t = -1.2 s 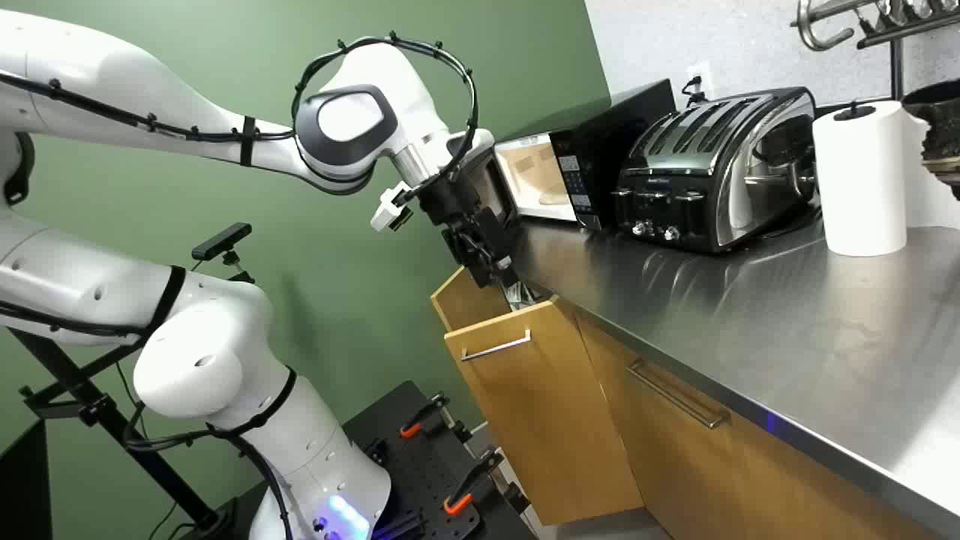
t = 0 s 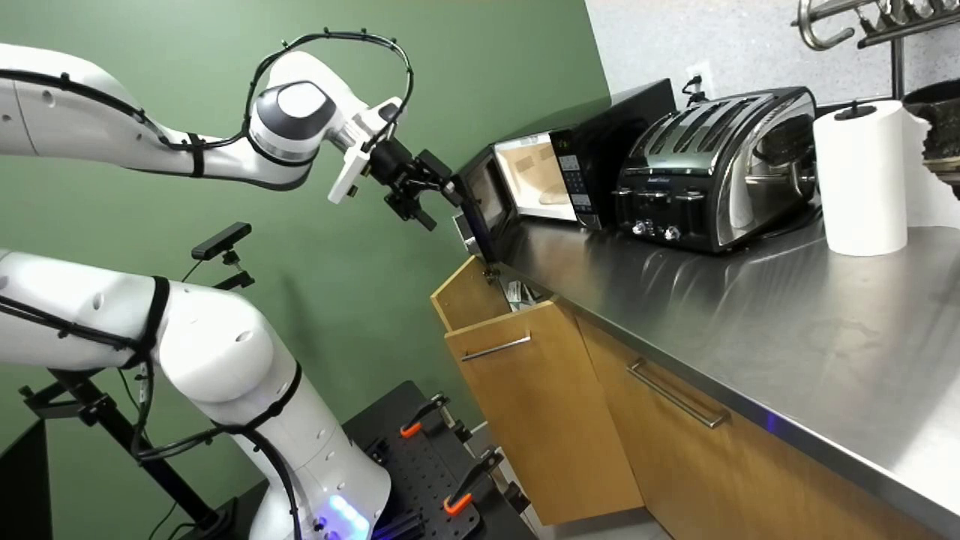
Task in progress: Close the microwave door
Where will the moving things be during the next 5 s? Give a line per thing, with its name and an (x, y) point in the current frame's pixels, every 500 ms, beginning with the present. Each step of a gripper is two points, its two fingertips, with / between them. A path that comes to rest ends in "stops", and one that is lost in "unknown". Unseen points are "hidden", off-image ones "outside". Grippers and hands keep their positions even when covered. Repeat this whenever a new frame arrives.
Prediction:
black microwave door: (486, 201) (486, 201) (486, 201) (486, 201) (486, 201) (486, 201) (486, 201) (488, 201) (499, 198) (517, 191) (528, 185)
gripper: (460, 203)/(435, 226) (439, 186)/(416, 214) (429, 169)/(408, 200) (432, 149)/(418, 183) (440, 149)/(429, 183) (436, 150)/(431, 176) (442, 169)/(441, 175) (456, 186)/(456, 186) (476, 174)/(476, 174) (506, 166)/(506, 166) (534, 151)/(534, 151)

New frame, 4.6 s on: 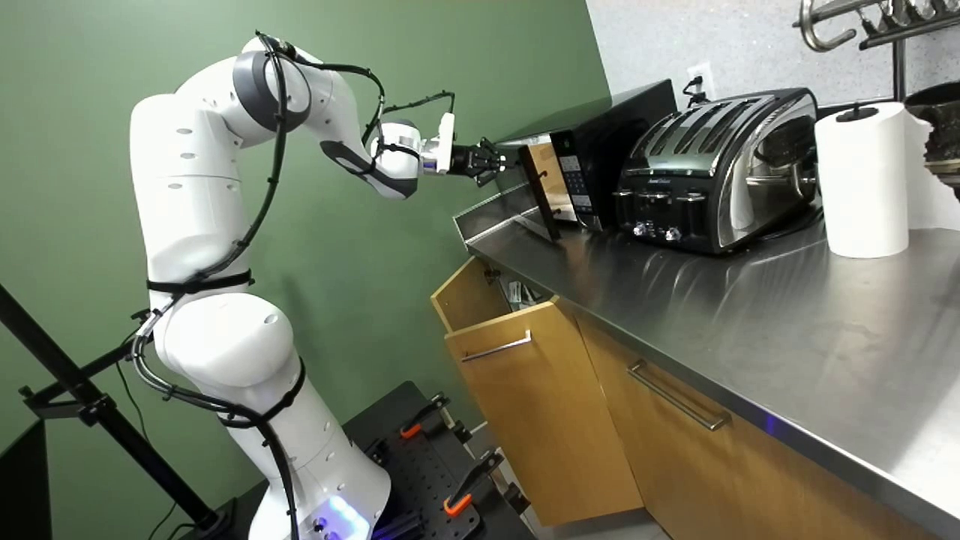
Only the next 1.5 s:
gripper: (513, 165)/(513, 165) (537, 148)/(537, 148) (548, 143)/(548, 144) (541, 140)/(541, 140)

